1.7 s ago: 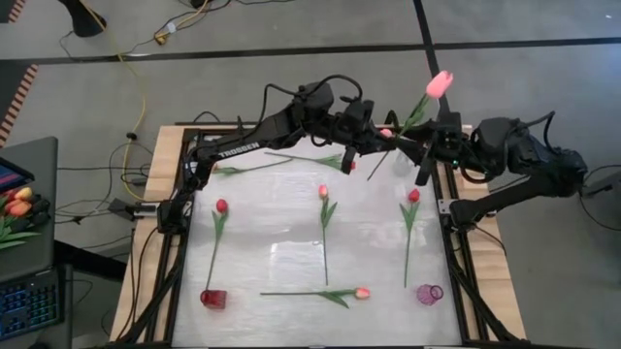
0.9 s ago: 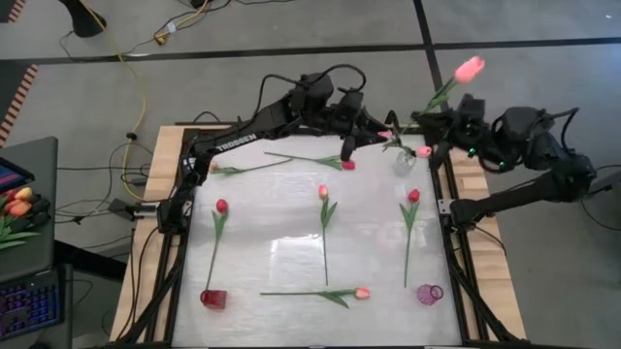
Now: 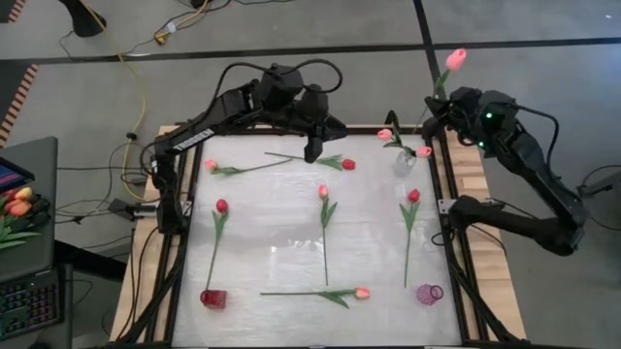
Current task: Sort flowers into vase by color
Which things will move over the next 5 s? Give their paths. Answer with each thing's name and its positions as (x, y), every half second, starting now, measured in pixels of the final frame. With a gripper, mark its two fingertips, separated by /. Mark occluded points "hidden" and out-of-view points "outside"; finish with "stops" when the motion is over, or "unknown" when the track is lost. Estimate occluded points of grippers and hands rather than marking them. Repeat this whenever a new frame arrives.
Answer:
pink tulip: (437, 93) (433, 103) (430, 111) (427, 115) (423, 123) (419, 129) stops
pink tulip: (414, 156) (414, 158) (414, 160) (414, 160) (417, 162) (419, 163) (427, 166) stops
robot's left gripper: (344, 128)/(345, 135) (319, 121)/(319, 123) (310, 120)/(311, 121) (310, 121)/(311, 121) (310, 120)/(311, 121) (310, 120)/(311, 121) (311, 123)/(311, 124) (311, 124)/(311, 125) (311, 134)/(311, 135) (310, 143)/(310, 144) (309, 150)/(309, 151)
robot's right gripper: (425, 99)/(426, 98) (424, 113)/(424, 112) (419, 120)/(420, 119) (418, 124)/(419, 123) (414, 132)/(415, 132) (414, 134)/(418, 132) (421, 141)/(430, 135) (431, 123)/(442, 117) (450, 90)/(462, 84) (420, 110)/(425, 102) (387, 190)/(385, 179)

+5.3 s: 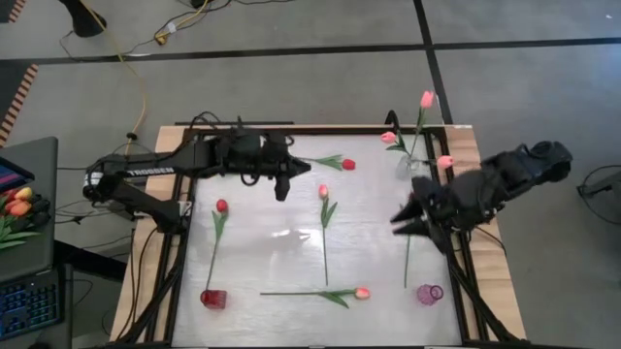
red tulip: (409, 229) (409, 229) (409, 229) (409, 229) (409, 229) (409, 229) (407, 230) (391, 225) (359, 209) (333, 198) (317, 200)
robot's left gripper: (310, 167)/(311, 168) (306, 195)/(306, 196) (301, 218)/(301, 219) (303, 210)/(303, 211) (301, 205)/(301, 206) (287, 195)/(287, 195) (287, 194)/(287, 194) (287, 196)/(287, 196) (287, 200)/(287, 200) (293, 204)/(291, 211) (319, 202)/(316, 217)
robot's right gripper: (392, 233)/(390, 222) (390, 255)/(393, 246) (398, 240)/(409, 237) (403, 239)/(417, 236) (405, 234)/(419, 232) (404, 236)/(416, 234) (407, 240)/(412, 240) (398, 241)/(399, 241) (365, 219)/(365, 219) (334, 215)/(335, 214) (322, 216)/(322, 215)

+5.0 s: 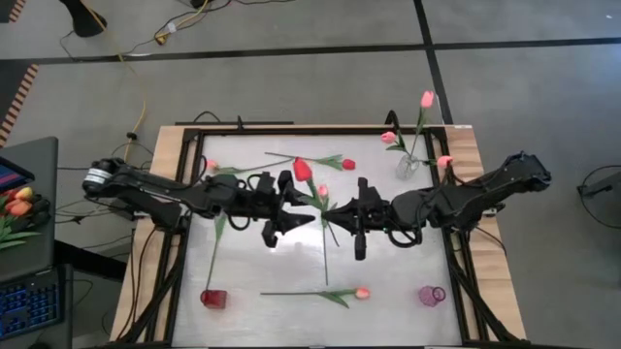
red tulip: (317, 200) (315, 194) (313, 191) (313, 191) (288, 191) (251, 208) (208, 260) (199, 277) (199, 282) (207, 286) (212, 287)
robot's left gripper: (319, 202)/(316, 217) (325, 198)/(322, 215) (325, 200)/(323, 210) (325, 200)/(325, 201) (317, 200)/(317, 201) (259, 219)/(259, 219) (217, 274)/(217, 274) (209, 288)/(208, 288) (208, 290)/(208, 290) (215, 295)/(215, 295) (217, 290)/(215, 293)
robot's right gripper: (322, 216)/(322, 215) (320, 210)/(320, 210) (318, 206)/(318, 205) (317, 209)/(318, 205) (318, 215)/(321, 197) (321, 216)/(324, 197) (321, 213)/(325, 195) (320, 208)/(325, 192) (319, 204)/(325, 188) (318, 197)/(324, 181) (318, 199)/(324, 183)

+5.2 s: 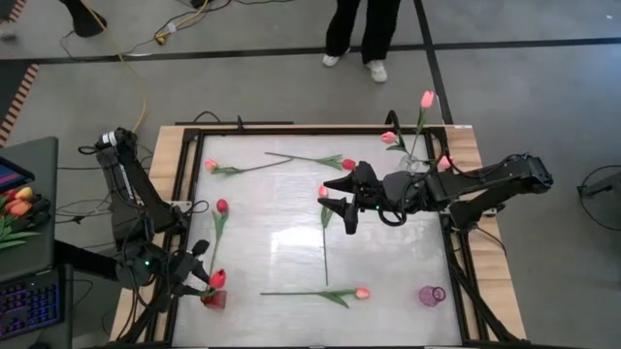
red tulip: (217, 238) (217, 238) (217, 238) (217, 238) (217, 238) (218, 238) (223, 235) (235, 216) (227, 186) (211, 207) (196, 228)
robot's left gripper: (216, 289)/(212, 297) (199, 279)/(193, 291) (197, 227)/(204, 231) (207, 230)/(215, 234) (210, 238)/(219, 242) (216, 242)/(225, 246) (222, 241)/(222, 241) (240, 224)/(240, 224) (226, 194)/(226, 194) (218, 236)/(218, 236) (206, 253)/(206, 253)
robot's right gripper: (318, 199)/(324, 183) (318, 199)/(324, 183) (319, 202)/(325, 186) (320, 202)/(326, 186) (321, 206)/(326, 190) (321, 208)/(326, 191) (322, 208)/(327, 191) (322, 208)/(327, 191) (321, 209)/(326, 193) (322, 216)/(327, 201) (322, 214)/(326, 200)

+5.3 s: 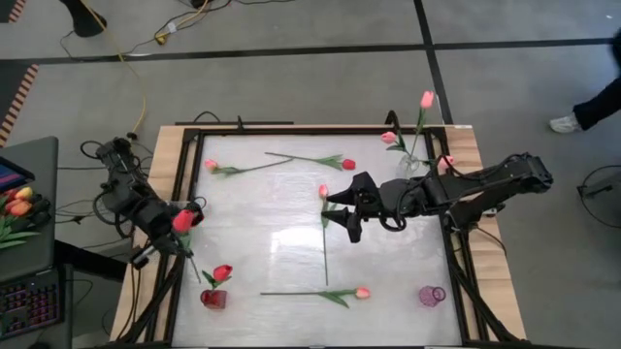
red tulip: (186, 240) (177, 260) (184, 272) (192, 284) (201, 287) (204, 286) (207, 285) stops
robot's left gripper: (193, 259)/(193, 259) (185, 276)/(185, 276) (194, 286)/(194, 286) (200, 292)/(200, 292) (203, 294)/(202, 295) (209, 290)/(203, 295) (207, 293)/(201, 298) (198, 287)/(193, 291) (196, 260)/(192, 263) (214, 222)/(212, 226) (241, 208)/(241, 213)

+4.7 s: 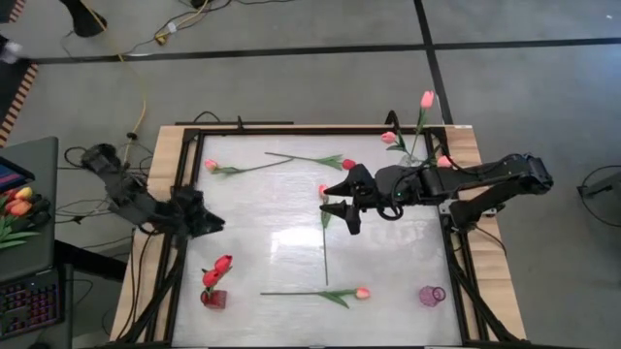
robot's left gripper: (226, 224)/(225, 229) (251, 201)/(251, 206) (277, 174)/(278, 179) (302, 161)/(303, 166) (308, 156)/(308, 161) (303, 160)/(303, 165) (302, 161)/(302, 165) (301, 164)/(301, 164) (305, 165)/(305, 165) (307, 153)/(307, 158) (299, 154)/(299, 162)
robot's right gripper: (320, 207)/(324, 192) (320, 207)/(324, 192) (322, 208)/(326, 194) (325, 211)/(331, 197) (325, 213)/(331, 200) (326, 218)/(331, 205) (327, 222)/(332, 209) (327, 224)/(332, 211) (328, 228)/(333, 215) stops

